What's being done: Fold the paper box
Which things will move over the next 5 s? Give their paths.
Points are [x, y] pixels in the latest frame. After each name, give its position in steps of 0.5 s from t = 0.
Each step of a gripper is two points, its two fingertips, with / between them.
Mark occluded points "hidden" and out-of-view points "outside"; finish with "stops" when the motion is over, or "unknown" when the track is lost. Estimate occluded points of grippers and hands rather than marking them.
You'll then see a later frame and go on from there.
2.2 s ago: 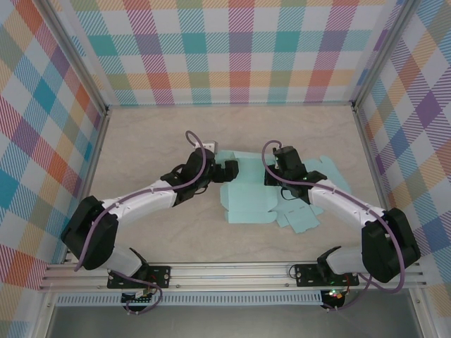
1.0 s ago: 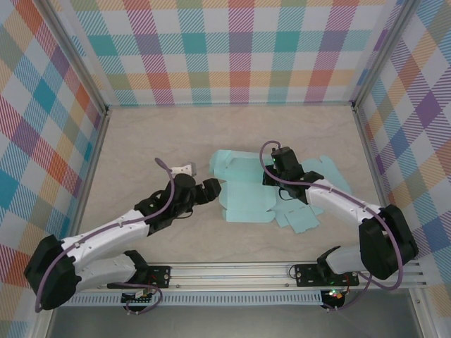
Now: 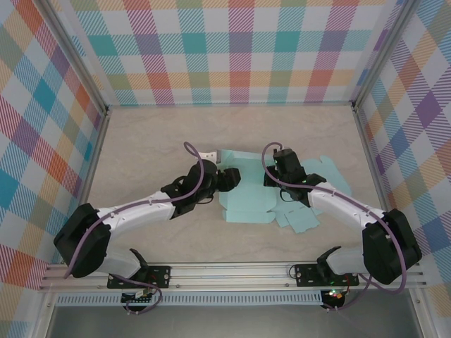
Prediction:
light blue paper box: [249, 186] [249, 187] [249, 184] [248, 186] [249, 187] [249, 188] [249, 188] [245, 186] [242, 183] [233, 179] [234, 184]
robot's left gripper: [225, 174]/[238, 173] [229, 173]/[239, 173] [205, 161]/[217, 163] [178, 158]/[191, 158] [202, 160]/[213, 163] [219, 170]/[227, 175] [223, 168]/[231, 175] [225, 162]/[230, 164] [222, 158]/[223, 159] [213, 153]/[213, 153] [213, 154]/[220, 155]
robot's right gripper: [268, 172]/[269, 172] [268, 172]/[270, 172] [270, 170]/[271, 170] [268, 172]/[269, 172] [268, 172]/[269, 172] [268, 173]/[269, 173] [267, 173]/[268, 173] [267, 170]/[268, 170] [264, 172]/[265, 172] [256, 169]/[257, 169] [257, 172]/[258, 172]

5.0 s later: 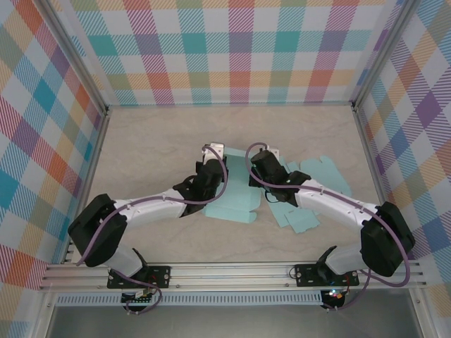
light blue paper box: [234, 184] [233, 186] [233, 188] [232, 190] [231, 193] [228, 192] [226, 191] [229, 195] [233, 202] [235, 204] [228, 194]
robot's left gripper: [213, 154]/[220, 155] [212, 154]/[213, 154] [208, 152]/[219, 154] [201, 155]/[215, 157] [201, 169]/[213, 170] [206, 164]/[207, 164] [202, 163]/[208, 162] [187, 165]/[215, 165] [166, 177]/[192, 172] [173, 184]/[192, 180] [181, 186]/[197, 182]
robot's right gripper: [257, 172]/[258, 172] [255, 172]/[256, 172] [254, 173]/[255, 173] [254, 176]/[255, 176] [252, 177]/[253, 177] [249, 176]/[250, 177] [247, 176]/[248, 176] [250, 176]/[251, 176] [248, 193]/[250, 192] [239, 190]/[247, 186] [235, 183]/[244, 179]

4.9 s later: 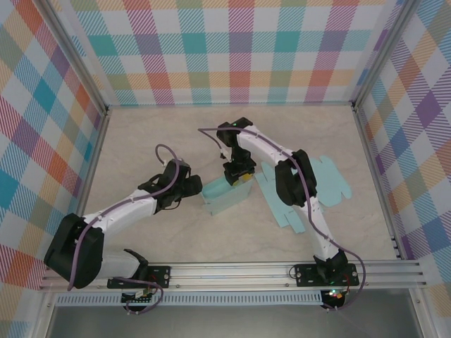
light blue paper box: [228, 194] [230, 192] [233, 193] [235, 193] [237, 194] [233, 195] [231, 195] [231, 195] [230, 194] [233, 188] [243, 180]
robot's left gripper: [180, 186]/[196, 182] [190, 183]/[203, 181] [198, 189]/[205, 187] [197, 189]/[204, 187] [188, 182]/[195, 180] [184, 184]/[192, 182] [184, 182]/[192, 180] [192, 180]/[199, 179] [196, 185]/[201, 184] [210, 199]/[214, 198] [205, 190]/[213, 190]
robot's right gripper: [235, 185]/[245, 180] [242, 190]/[246, 188] [250, 187]/[251, 187] [252, 188]/[254, 187] [251, 189]/[256, 185] [243, 188]/[256, 180] [241, 168]/[261, 159] [272, 196]/[292, 195] [254, 206]/[260, 207] [247, 180]/[250, 182] [263, 172]/[270, 175]

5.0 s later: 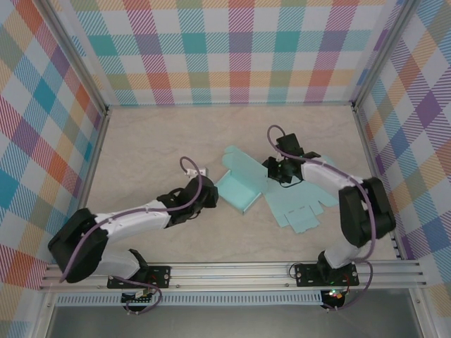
light blue paper box: [243, 180] [244, 179] [243, 176] [242, 173] [235, 170] [229, 172] [223, 175] stops
robot's left gripper: [206, 191]/[213, 190] [204, 174]/[217, 181] [211, 177]/[219, 183] [215, 179]/[217, 181] [211, 179]/[212, 179] [200, 185]/[207, 188] [203, 177]/[212, 180] [179, 168]/[190, 169] [190, 168]/[200, 170] [194, 165]/[201, 167] [200, 165]/[200, 165]
robot's right gripper: [262, 172]/[270, 175] [275, 183]/[295, 192] [278, 191]/[297, 202] [277, 193]/[296, 203] [275, 194]/[295, 204] [273, 192]/[293, 202] [269, 186]/[291, 193] [258, 164]/[277, 164] [244, 160]/[260, 157] [240, 164]/[251, 161] [241, 164]/[246, 163]

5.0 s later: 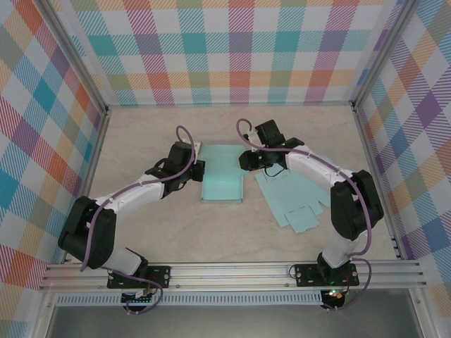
light blue paper box: [223, 173] [225, 166] [226, 159] [226, 160] [227, 166] [226, 174] [226, 178] stops
robot's left gripper: [200, 164]/[200, 164] [204, 163]/[204, 163] [206, 152]/[206, 152] [208, 154]/[208, 154] [209, 162]/[210, 162] [202, 184]/[210, 182] [189, 186]/[208, 184] [164, 188]/[189, 183] [175, 160]/[202, 158] [187, 171]/[211, 169] [188, 177]/[209, 174]
robot's right gripper: [241, 164]/[246, 163] [241, 157]/[244, 157] [240, 145]/[243, 145] [241, 150]/[243, 150] [244, 160]/[246, 160] [244, 179]/[246, 179] [240, 180]/[250, 178] [242, 179]/[265, 175] [240, 155]/[265, 153] [239, 167]/[260, 167] [239, 173]/[259, 173]

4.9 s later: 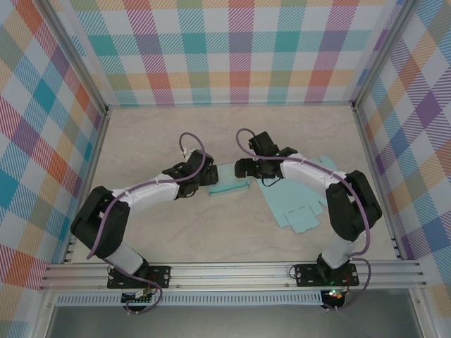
robot's left gripper: [188, 174]/[210, 171] [192, 181]/[207, 178] [195, 182]/[205, 180] [190, 178]/[200, 176] [199, 178]/[203, 177] [204, 168]/[207, 167] [166, 164]/[183, 158] [143, 171]/[164, 163] [128, 177]/[153, 164] stops
robot's right gripper: [239, 172]/[259, 172] [241, 180]/[258, 181] [239, 182]/[255, 183] [234, 174]/[255, 177] [233, 182]/[252, 182] [227, 202]/[243, 187] [218, 204]/[229, 184] [217, 194]/[231, 175] [213, 197]/[224, 180] [216, 190]/[223, 179] [218, 186]/[223, 176]

